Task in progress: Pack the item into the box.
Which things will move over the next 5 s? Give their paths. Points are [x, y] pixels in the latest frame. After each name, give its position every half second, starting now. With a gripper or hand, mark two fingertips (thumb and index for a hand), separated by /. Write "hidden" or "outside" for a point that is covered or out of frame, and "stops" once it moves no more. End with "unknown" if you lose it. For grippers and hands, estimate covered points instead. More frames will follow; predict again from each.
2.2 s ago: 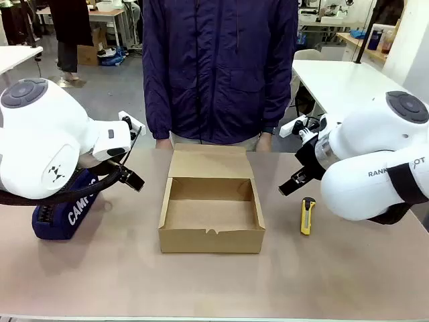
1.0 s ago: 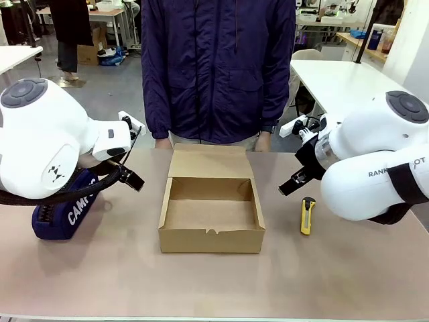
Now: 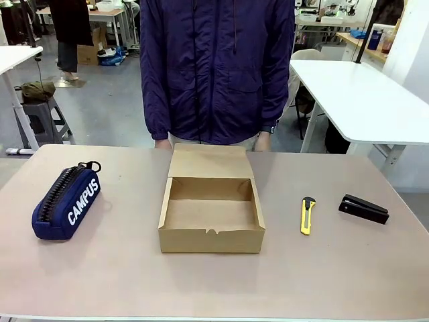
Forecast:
hand on the right: [253, 155]/[257, 164] [253, 154]/[258, 163] [254, 150]/[259, 158] [272, 156]/[287, 171] [279, 168]/[302, 186] stops
robot's left gripper: [2, 153]/outside outside outside stops
robot's right gripper: outside outside outside outside outside outside [392, 187]/[372, 164] [332, 211]/[302, 202] [327, 220]/[295, 212] [333, 225]/[302, 217] [328, 223]/[297, 216]

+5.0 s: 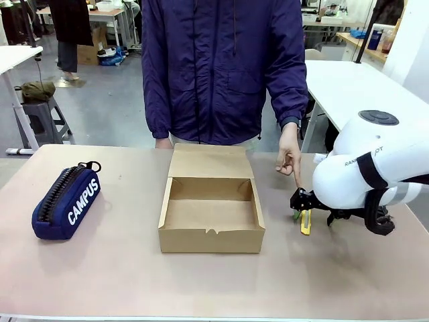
yellow utility knife: [307, 215] [307, 215] [309, 215] [310, 215] [309, 218] [307, 218] [271, 195] [235, 192] [219, 202] [219, 213] [219, 225]
hand on the left: [174, 156]/[168, 165] [174, 156]/[168, 165] [175, 156]/[169, 165] [176, 156]/[170, 165] [179, 155]/[173, 165] [184, 155]/[179, 165] [172, 157]/[167, 166] [164, 161]/[159, 170] [164, 162]/[158, 171] [169, 160]/[163, 170] [175, 159]/[170, 168]
hand on the right: [278, 169]/[300, 188] [278, 169]/[299, 187] [278, 169]/[299, 187] [279, 168]/[300, 187] [279, 163]/[298, 182] [269, 144]/[277, 161] [255, 151]/[261, 164] outside outside outside outside
robot's right gripper: [328, 223]/[297, 216] [323, 220]/[293, 213] [321, 218]/[302, 215] [314, 216]/[304, 214] [313, 216]/[304, 215] [321, 219]/[312, 218] [282, 185]/[276, 189] [230, 190]/[227, 196] [219, 204]/[217, 210] [221, 200]/[219, 210] [221, 199]/[217, 217]

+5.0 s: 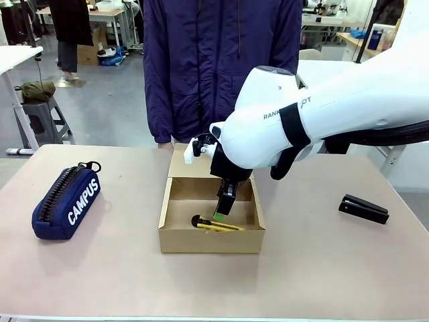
hand on the left: [175, 159]/[170, 168] [176, 159]/[171, 168] [177, 158]/[172, 168] [178, 158]/[173, 168] [178, 159]/[173, 168] [177, 159]/[172, 168] [177, 159]/[172, 168] [177, 158]/[171, 167] [180, 115]/[175, 126] [188, 34]/[184, 47] outside
hand on the right: outside outside outside [255, 158]/[259, 168] [255, 158]/[259, 168] [254, 158]/[258, 168] [253, 158]/[257, 167] [252, 157]/[256, 166] [258, 120]/[264, 130] [272, 51]/[279, 60] outside
robot's right gripper: [221, 199]/[217, 217] [224, 193]/[217, 216] [257, 162]/[239, 176] [392, 162]/[374, 149] outside outside outside stops

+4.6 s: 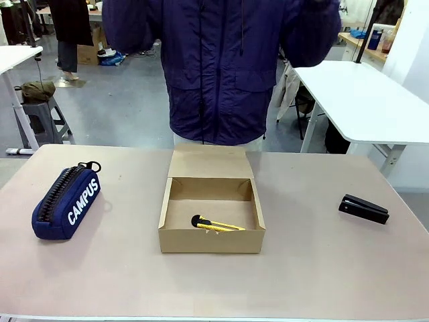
hand on the left: outside outside [203, 165]/[188, 183] [204, 162]/[189, 179] [203, 158]/[189, 175] [191, 156]/[181, 169] [180, 153]/[174, 163] stops
hand on the right: outside outside [219, 166]/[235, 185] [218, 162]/[233, 181] [221, 159]/[234, 177] [241, 157]/[250, 171] [261, 155]/[265, 165] [257, 154]/[261, 164] stops
robot's left gripper: outside outside outside outside/[0, 169] [50, 122]/[60, 150] [120, 121]/[116, 144] [156, 141]/[144, 159] [164, 152]/[152, 168] [162, 151]/[149, 167] [171, 155]/[161, 175] [183, 151]/[178, 172]
robot's right gripper: outside outside outside outside [408, 170]/[405, 138] [334, 167]/[323, 143] [285, 163]/[275, 140] [278, 171]/[269, 148] [278, 171]/[268, 148] [261, 174]/[252, 152] [247, 174]/[241, 151]

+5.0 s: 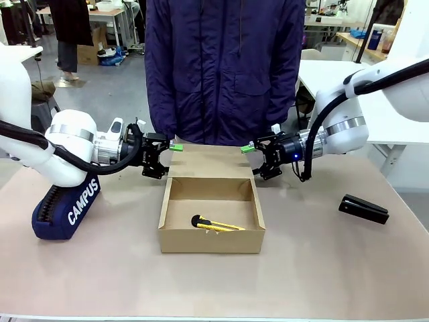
cardboard box with hinged lid: [212, 201] [212, 201] [212, 201] [212, 201] [212, 198] [212, 192] [212, 186] [212, 186] [212, 185] [212, 186] [212, 193]
robot's left gripper: [183, 151]/[178, 172] [183, 148]/[180, 170] [184, 155]/[183, 167] [184, 159]/[183, 169] [184, 154]/[183, 163] [183, 150]/[182, 156] [186, 148]/[184, 151] [186, 150]/[183, 153] [186, 149]/[183, 152] [184, 145]/[183, 146] [180, 150]/[180, 147]
robot's right gripper: [247, 174]/[241, 151] [246, 174]/[241, 151] [240, 171]/[238, 158] [240, 170]/[238, 160] [240, 164]/[238, 155] [241, 158]/[239, 151] [241, 160]/[239, 157] [241, 161]/[239, 158] [241, 159]/[239, 157] [243, 150]/[241, 151] [243, 153]/[243, 158]

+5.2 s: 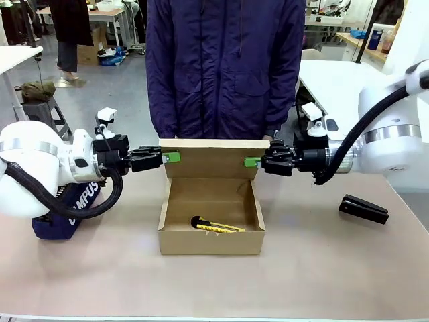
cardboard box with hinged lid: [212, 197] [212, 209] [212, 214] stops
hand on the left: [180, 154]/[174, 164] [180, 154]/[174, 164] [178, 154]/[172, 164] [175, 155]/[170, 165] [172, 155]/[166, 165] [166, 155]/[161, 165] [164, 155]/[159, 165] stops
hand on the right: [256, 156]/[260, 166] [255, 156]/[259, 166] [253, 156]/[257, 166] [251, 155]/[255, 165] [248, 155]/[252, 165] [243, 154]/[248, 164] stops
robot's left gripper: [180, 156]/[180, 151] [178, 175]/[179, 168] [177, 183]/[178, 174] [173, 188]/[175, 170] [151, 197]/[156, 173] [129, 174]/[134, 149] [166, 183]/[171, 158] [187, 191]/[190, 167] [190, 203]/[191, 181] [193, 211]/[194, 189] [193, 213]/[195, 190]
robot's right gripper: [243, 154]/[244, 161] [243, 166]/[244, 176] [242, 174]/[243, 184] [247, 173]/[250, 191] [273, 169]/[277, 195] [282, 152]/[282, 172] [259, 155]/[259, 171] [243, 176]/[244, 191] [243, 182]/[244, 197] [244, 192]/[245, 208] [243, 190]/[243, 207]

